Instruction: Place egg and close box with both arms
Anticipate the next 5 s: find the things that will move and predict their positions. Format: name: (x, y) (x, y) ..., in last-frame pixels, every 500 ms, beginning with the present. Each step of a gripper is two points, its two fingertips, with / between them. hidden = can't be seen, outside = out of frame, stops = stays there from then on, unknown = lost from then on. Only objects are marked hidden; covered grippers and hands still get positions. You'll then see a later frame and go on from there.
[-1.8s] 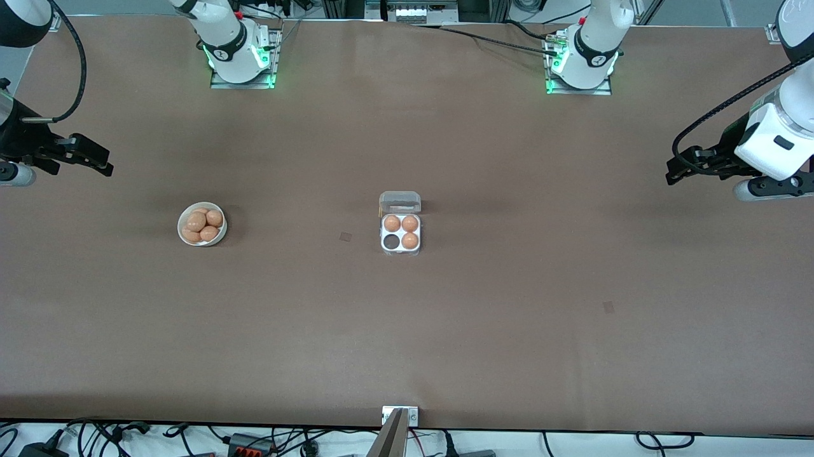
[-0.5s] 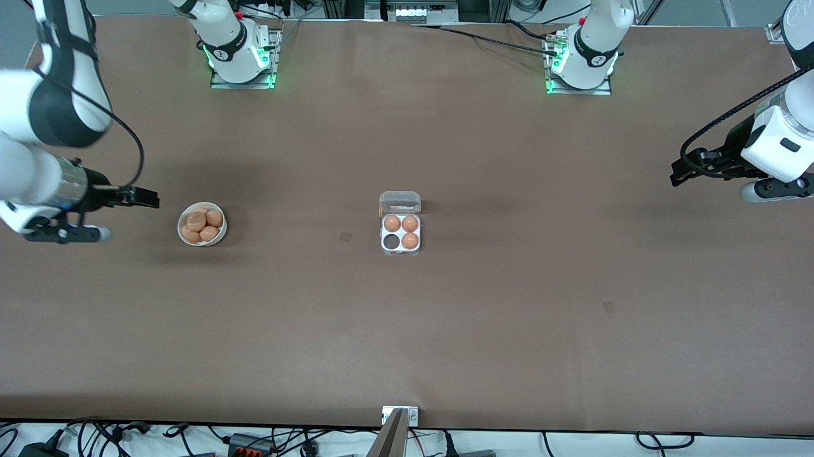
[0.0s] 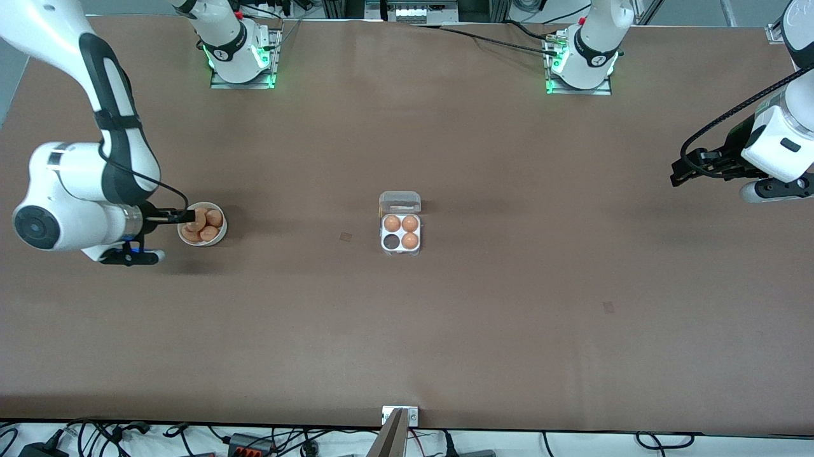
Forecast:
brown egg: (196, 221) (196, 221) (196, 221) (196, 221) (195, 222) (192, 228) (190, 233) (263, 243) (340, 240) (385, 234) (394, 237)
robot's left gripper: (674, 182)/(722, 177) (674, 182)/(722, 177) (676, 183)/(723, 177) (676, 184)/(724, 178) (673, 186)/(720, 181) (672, 187)/(711, 187) (687, 187)/(691, 187) (687, 185)/(689, 185) (686, 184)/(688, 184) (684, 180)/(685, 180) (678, 180)/(679, 180)
robot's right gripper: (156, 213)/(191, 214) (168, 221)/(201, 222) (175, 220)/(201, 221) (178, 220)/(200, 221) (186, 220)/(201, 221) (184, 223)/(199, 224) (174, 235)/(190, 233) (249, 258)/(266, 251) (326, 255)/(343, 250) (370, 248)/(386, 245) (381, 249)/(397, 246)

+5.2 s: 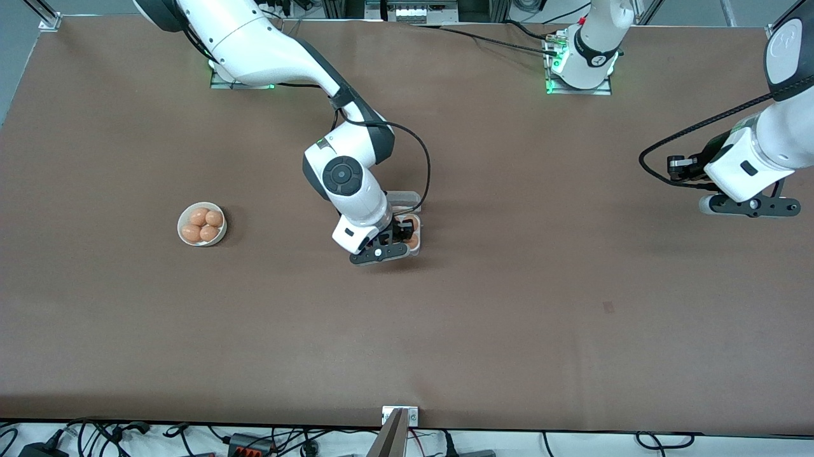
robot's left gripper: (673, 179)/(674, 179) (669, 178)/(670, 179) (669, 177)/(669, 177) (668, 175)/(668, 175) (667, 175)/(668, 175) (660, 174)/(661, 174) (586, 175)/(586, 175) (482, 184)/(482, 184) (422, 179)/(422, 179) (405, 171)/(406, 171) (405, 179)/(405, 179)
robot's right gripper: (385, 246)/(400, 243) (383, 247)/(398, 244) (369, 246)/(400, 240) (316, 246)/(357, 243) (190, 253)/(232, 262) (107, 253)/(152, 262) (29, 215)/(81, 219) (47, 182)/(97, 186) (50, 170)/(100, 174) (46, 169)/(97, 173) (55, 172)/(106, 173)

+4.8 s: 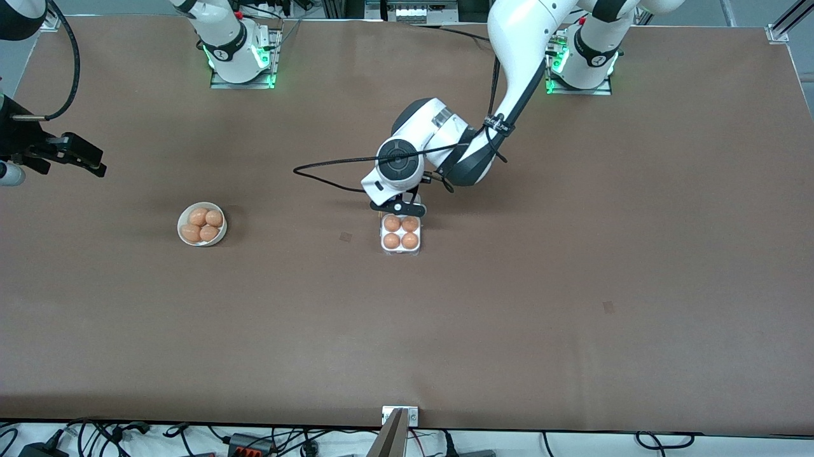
robot's left gripper: (405, 177)/(405, 177) (405, 182)/(405, 182) (399, 198)/(399, 198) (403, 224)/(403, 224) (403, 227)/(404, 227) (402, 231)/(403, 231) (431, 245)/(431, 245) (500, 246)/(500, 246) (541, 205)/(542, 205) (563, 175)/(563, 175) (584, 169)/(584, 169)

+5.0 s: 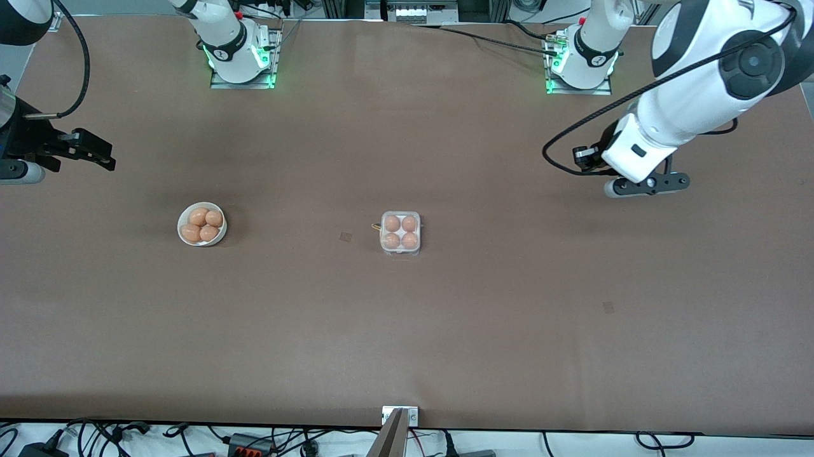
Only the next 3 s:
robot's left gripper: (583, 169)/(583, 169) (586, 169)/(587, 169) (627, 178)/(628, 178) (655, 181)/(657, 181) (661, 184)/(691, 184) (674, 177)/(727, 176) (676, 176)/(725, 174)

